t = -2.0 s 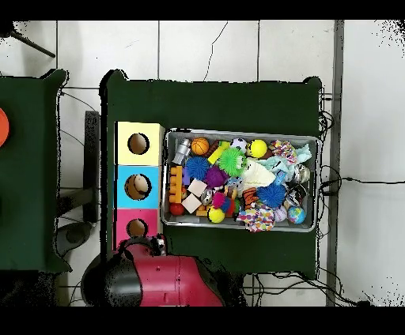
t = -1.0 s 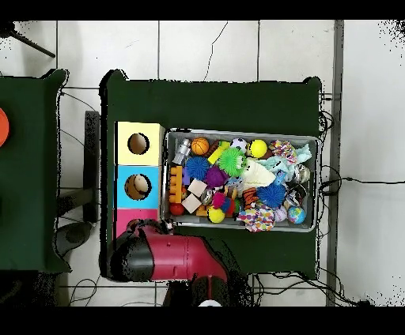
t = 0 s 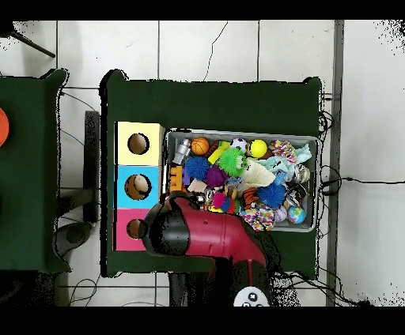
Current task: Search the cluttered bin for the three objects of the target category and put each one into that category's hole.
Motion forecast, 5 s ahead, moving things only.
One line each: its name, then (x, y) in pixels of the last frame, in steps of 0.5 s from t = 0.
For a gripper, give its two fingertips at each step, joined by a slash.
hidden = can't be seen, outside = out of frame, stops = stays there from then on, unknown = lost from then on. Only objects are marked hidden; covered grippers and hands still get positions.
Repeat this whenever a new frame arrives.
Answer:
gripper: (182, 192)/(196, 191) (199, 188)/(213, 187) (212, 194)/(225, 193) (225, 200)/(239, 199) (241, 211)/(254, 211) (250, 217)/(263, 217) (258, 215)/(270, 215) (261, 221)/(274, 220) (261, 226)/(273, 225) (270, 227)/(271, 227) (268, 224)/(268, 224)

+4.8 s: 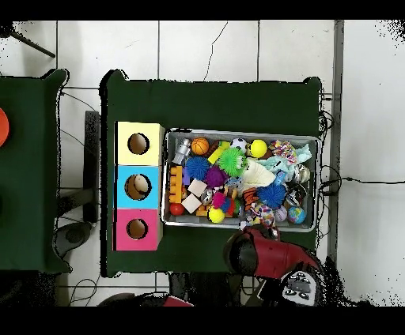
polka-dot cloth: (259, 217) (253, 207) (247, 197) (238, 192) (221, 190) (202, 180) (180, 177) (159, 174) (136, 170) (110, 174) (110, 169)
gripper: (269, 226)/(269, 226) (260, 212)/(260, 212) (245, 191)/(245, 191) (232, 187)/(232, 187) (213, 192)/(213, 192) (196, 187)/(196, 187) (173, 185)/(173, 185) (157, 181)/(157, 181) (134, 176)/(134, 176) (105, 185)/(105, 185) (107, 180)/(107, 180)

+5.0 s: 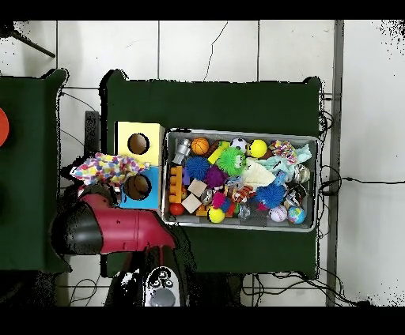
polka-dot cloth: (110, 169) (125, 170) (133, 158) (137, 138) (136, 136) (133, 136) (132, 138) (132, 138) (135, 139) (137, 141) (138, 142)
gripper: (104, 181)/(104, 181) (125, 181)/(125, 181) (137, 170)/(137, 170) (148, 146)/(148, 146) (145, 140)/(145, 140) (139, 139)/(139, 139) (138, 144)/(138, 144) (141, 143)/(141, 143) (145, 138)/(145, 138) (148, 134)/(148, 134) (147, 133)/(147, 133)

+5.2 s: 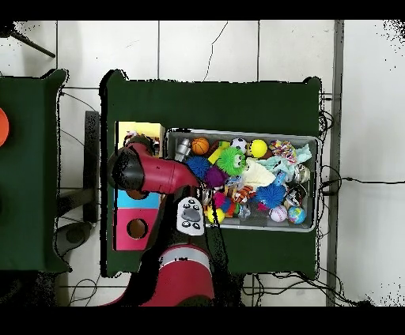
gripper: (147, 134)/(147, 134) (146, 134)/(147, 134) (145, 134)/(148, 134) (145, 135)/(148, 135) (148, 135)/(148, 135) (148, 135)/(148, 135) (145, 143)/(145, 143) (139, 149)/(139, 149) (140, 146)/(140, 146) (138, 142)/(138, 142) (135, 141)/(135, 141)

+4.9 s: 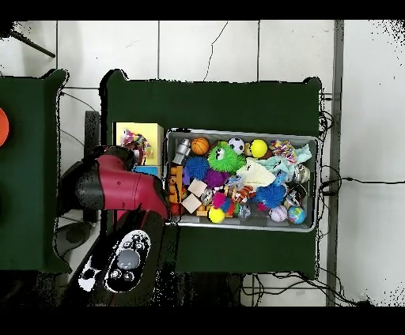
gripper: (135, 142)/(135, 142) (137, 139)/(138, 139) (136, 138)/(149, 139) (135, 143)/(148, 144) (130, 144)/(142, 145) (136, 143)/(136, 143) (135, 135)/(135, 135) (145, 119)/(145, 119) (150, 133)/(150, 133) (149, 139)/(149, 139) (148, 140)/(148, 140)

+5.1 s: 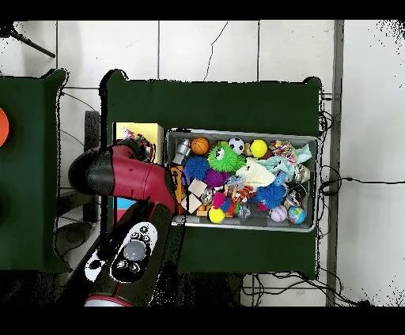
gripper: (147, 140)/(147, 140) (143, 143)/(143, 143) (141, 144)/(141, 144) (138, 145)/(138, 145) (137, 142)/(137, 142) (138, 139)/(138, 139) (140, 134)/(140, 134) (139, 137)/(139, 137) (138, 148)/(138, 148) (134, 146)/(134, 146) (129, 142)/(129, 142)

